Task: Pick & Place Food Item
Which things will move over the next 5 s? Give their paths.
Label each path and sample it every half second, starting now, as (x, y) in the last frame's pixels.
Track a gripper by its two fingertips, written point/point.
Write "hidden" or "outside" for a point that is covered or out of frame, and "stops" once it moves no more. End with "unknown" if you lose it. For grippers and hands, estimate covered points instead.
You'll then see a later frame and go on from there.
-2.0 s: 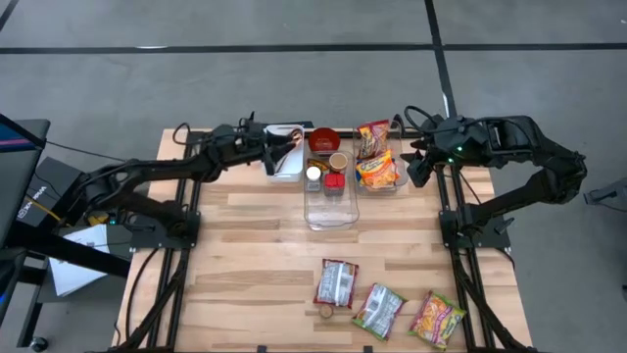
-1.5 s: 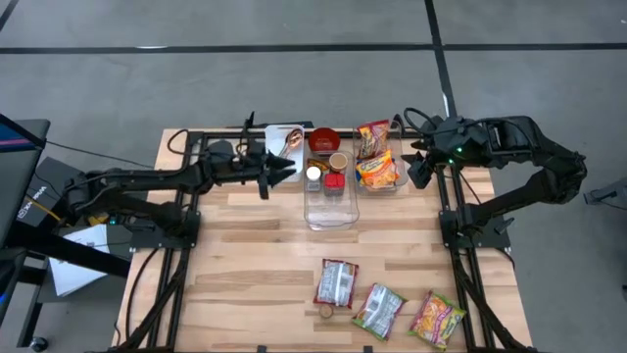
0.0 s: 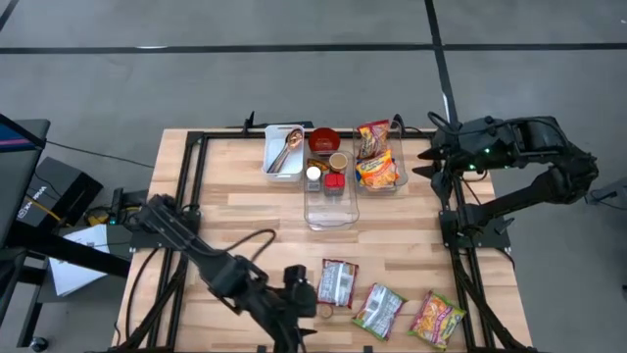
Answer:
robot's left gripper: (318, 303)/(316, 330) (340, 300)/(336, 324) (336, 305)/(332, 326) (330, 303)/(327, 324) (331, 306)/(330, 322) (329, 307)/(329, 320) (329, 274)/(332, 286) (331, 196)/(338, 204) (326, 175)/(334, 181) (322, 184)/(331, 188) (314, 194)/(324, 196)

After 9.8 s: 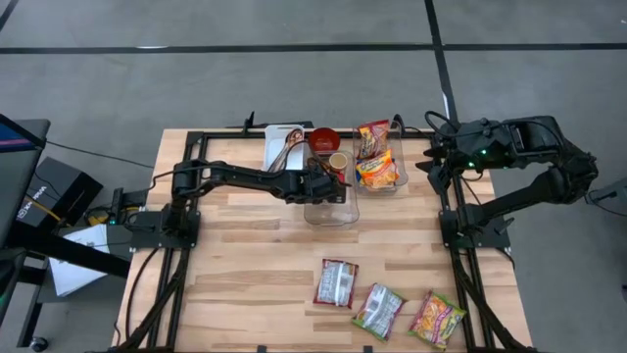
robot's left gripper: (320, 191)/(333, 192) (327, 189)/(338, 189) (325, 186)/(333, 187) (329, 168)/(334, 174) (309, 159)/(310, 168) (304, 243)/(305, 252) (296, 252)/(295, 264) (274, 233)/(272, 246) (273, 222)/(273, 233) stops
robot's right gripper: (416, 165)/(424, 154) (416, 165)/(424, 154) (417, 165)/(424, 155) (427, 168)/(434, 157) (432, 179)/(437, 169) (422, 239)/(423, 227) (437, 292)/(441, 281) (451, 305)/(455, 293) (449, 310)/(453, 299) (441, 311)/(444, 301) (437, 311)/(439, 306)

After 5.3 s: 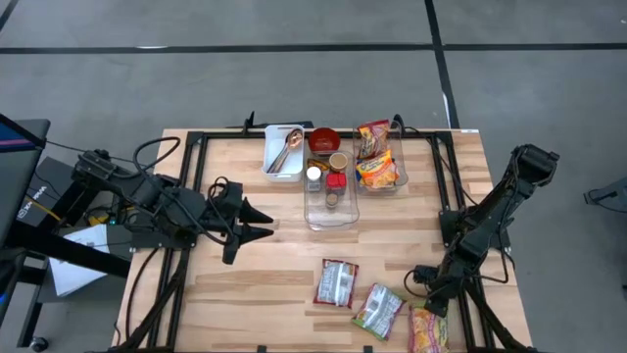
pink and yellow snack bag: (428, 329) (411, 319) (394, 308) (377, 281) (361, 254) stops
robot's left gripper: (273, 222)/(274, 232) (274, 221)/(274, 231) (274, 219)/(274, 230) (276, 221)/(276, 232) (287, 231)/(288, 240) (288, 232)/(288, 241) (288, 232)/(288, 241) (288, 233)/(288, 241) (287, 238)/(287, 247) stops
robot's right gripper: (433, 313)/(433, 312) (419, 312)/(419, 312) (400, 294)/(400, 294) (390, 282)/(390, 282) (388, 277)/(388, 277) (383, 273)/(386, 265) (370, 274)/(372, 261) (361, 280)/(361, 265) (358, 275)/(360, 261) (360, 272)/(362, 263) (362, 268)/(362, 268)

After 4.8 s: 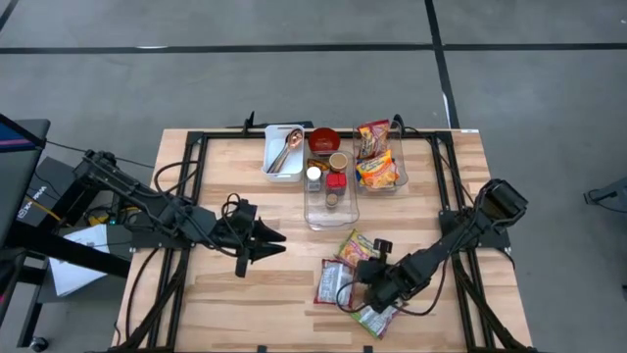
pink and yellow snack bag: (361, 253) (356, 260) (370, 247) (378, 179) (375, 140) (379, 141) (379, 144) (377, 145) stops
robot's right gripper: (361, 269)/(361, 268) (364, 263)/(364, 263) (381, 245)/(381, 245) (397, 177)/(397, 177) (395, 134)/(395, 134) (388, 122)/(388, 122) (377, 131)/(377, 131) (368, 144)/(368, 144) (364, 145)/(366, 142) (375, 156)/(377, 152) (394, 220)/(396, 216)

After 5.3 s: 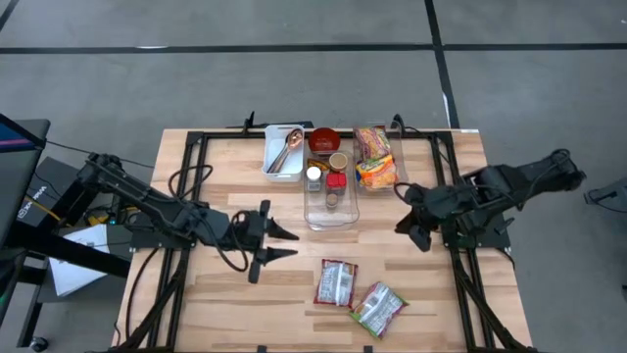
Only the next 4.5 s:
red and silver snack bag: (336, 283) (336, 283) (336, 283) (336, 283) (336, 282) (335, 280) (334, 277) (335, 274) (334, 268) (332, 273)
robot's left gripper: (299, 238)/(298, 250) (288, 264)/(285, 279) (281, 246)/(280, 264) (273, 233)/(272, 251) (273, 234)/(272, 252) (272, 237)/(270, 255) stops
robot's right gripper: (396, 230)/(397, 226) (387, 258)/(386, 252) (365, 285)/(361, 281) (353, 311)/(349, 306) (338, 318)/(335, 311) (339, 313)/(337, 302) (341, 313)/(339, 304) (341, 305)/(340, 295) (346, 286)/(347, 284) (340, 295)/(340, 295)

